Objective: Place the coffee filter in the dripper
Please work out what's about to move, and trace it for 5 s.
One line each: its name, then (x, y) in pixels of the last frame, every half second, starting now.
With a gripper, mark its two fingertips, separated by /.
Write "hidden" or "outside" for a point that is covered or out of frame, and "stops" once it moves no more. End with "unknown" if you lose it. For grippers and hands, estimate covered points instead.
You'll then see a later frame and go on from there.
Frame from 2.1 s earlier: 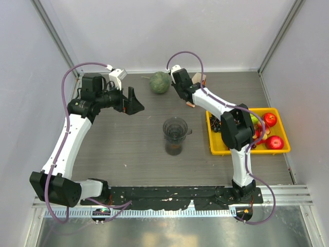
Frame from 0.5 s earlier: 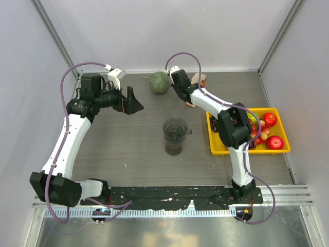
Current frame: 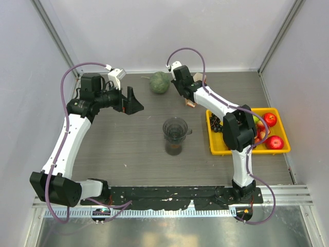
brown paper coffee filter: (188, 97) (186, 94) (182, 89) (175, 81) (169, 78) (171, 72) (170, 71) (171, 73) (173, 70) (181, 71) (193, 56)
robot's left gripper: (131, 102)/(143, 107) (131, 101)/(144, 106) (133, 96)/(145, 100) (140, 80)/(155, 89) (152, 71)/(168, 81) (155, 64)/(171, 73) (160, 66)/(167, 70) (167, 69)/(168, 69) (168, 69)/(168, 69) (170, 72)/(170, 72) (146, 59)/(156, 64)
robot's right gripper: (184, 88)/(184, 88) (183, 87)/(183, 87) (181, 77)/(182, 77) (177, 68)/(177, 68) (172, 65)/(172, 65) (171, 64)/(171, 64) (170, 64)/(170, 64) (174, 55)/(187, 58) (191, 79)/(197, 66) (183, 84)/(184, 78) (199, 64)/(199, 64)

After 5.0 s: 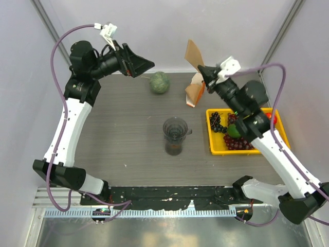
brown paper coffee filter: (194, 55) (196, 59) (189, 64) (184, 69) (181, 69) (180, 69) (180, 70) (181, 71) (179, 72) stops
robot's left gripper: (145, 59)/(155, 63) (151, 74)/(157, 77) (164, 70)/(167, 71) (169, 70)/(172, 71) stops
robot's right gripper: (199, 66)/(199, 65) (201, 67)/(202, 67) (195, 70)/(195, 70) (189, 74)/(189, 74) (188, 75)/(188, 75) (187, 75)/(187, 75) (186, 76)/(186, 76) (185, 77)/(186, 77) (184, 78)/(184, 78) (182, 79)/(182, 79) (181, 78)/(181, 78)

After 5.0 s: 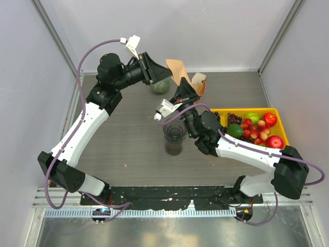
brown paper coffee filter: (177, 71) (176, 70) (177, 71) (175, 72) (178, 70) (177, 70) (177, 70) (176, 70) (175, 70) (174, 72) (171, 77)
robot's left gripper: (170, 72)/(173, 71) (170, 74)/(174, 74) (170, 75)/(173, 74) (167, 75)/(172, 75) (161, 78)/(165, 77) (162, 73)/(165, 73) (164, 71)/(166, 71) (166, 71)/(168, 70) (166, 71)/(168, 70) (168, 73)/(169, 72) (163, 72)/(163, 71)
robot's right gripper: (181, 78)/(182, 78) (181, 77)/(181, 77) (181, 78)/(181, 78) (181, 77)/(181, 77) (183, 76)/(184, 75) (183, 75)/(183, 75) (183, 75)/(183, 75) (182, 75)/(182, 75) (180, 76)/(180, 76) (179, 77)/(179, 77) (177, 92)/(191, 76)

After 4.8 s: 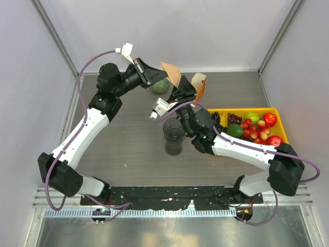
brown paper coffee filter: (172, 74) (170, 82) (174, 97) (178, 109) (178, 115) (176, 114) (175, 113) (174, 112) (174, 113) (173, 114) (170, 99)
robot's left gripper: (167, 72)/(167, 72) (165, 77)/(166, 77) (167, 95)/(167, 95) (168, 113)/(168, 113) (171, 109)/(171, 109) (170, 107)/(170, 115) (171, 105)/(171, 111) (173, 107)/(173, 116) (174, 111)/(174, 111) (176, 108)/(176, 116) (176, 106)/(176, 106)
robot's right gripper: (176, 81)/(182, 75) (189, 93)/(205, 73) (194, 114)/(199, 92) (193, 120)/(195, 98) (188, 123)/(187, 113) (185, 115)/(185, 115) (184, 116)/(184, 116) (183, 116)/(183, 116) (185, 118)/(184, 112) (183, 116)/(183, 116) (183, 114)/(184, 102)

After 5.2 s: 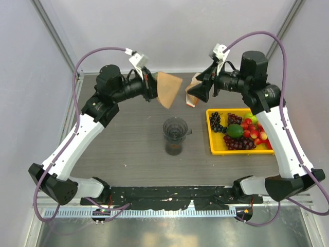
brown paper coffee filter: (168, 89) (165, 69) (170, 84) (171, 94) (171, 98) (171, 98) (171, 99) (170, 100) (171, 104) (170, 103) (166, 88)
robot's left gripper: (170, 87)/(170, 87) (166, 66)/(166, 66) (172, 82)/(172, 82) (174, 93)/(174, 93) (175, 97)/(175, 97) (175, 98)/(175, 98) (174, 100)/(174, 100) (172, 99)/(175, 102) (169, 96)/(172, 106) (169, 100)/(171, 105) (160, 80)/(161, 80)
robot's right gripper: (188, 92)/(195, 79) (183, 80)/(192, 75) (193, 95)/(201, 73) (186, 105)/(188, 83) (183, 103)/(184, 90) (184, 102)/(184, 93) (183, 102)/(183, 98) (184, 102)/(184, 101) (184, 104)/(184, 104) (183, 109)/(183, 108) (186, 100)/(195, 84)

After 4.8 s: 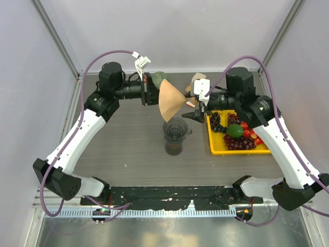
brown paper coffee filter: (170, 100) (161, 74) (156, 67) (156, 68) (157, 67) (161, 66) (166, 68) (168, 75) (165, 82) stops
robot's left gripper: (170, 98)/(170, 98) (154, 61)/(154, 61) (154, 65)/(155, 65) (155, 67)/(155, 67) (159, 66)/(159, 66) (161, 66)/(162, 65) (156, 75)/(166, 64) (133, 80)/(151, 84) (142, 77)/(157, 81) (148, 79)/(160, 82) (154, 79)/(158, 80)
robot's right gripper: (183, 115)/(184, 96) (183, 86)/(197, 76) (167, 77)/(183, 69) (164, 71)/(184, 64) (167, 72)/(185, 66) (169, 67)/(179, 64) (178, 62)/(178, 62) (181, 71)/(182, 71) (175, 77)/(175, 76) (171, 80)/(171, 80) (171, 80)/(171, 79)

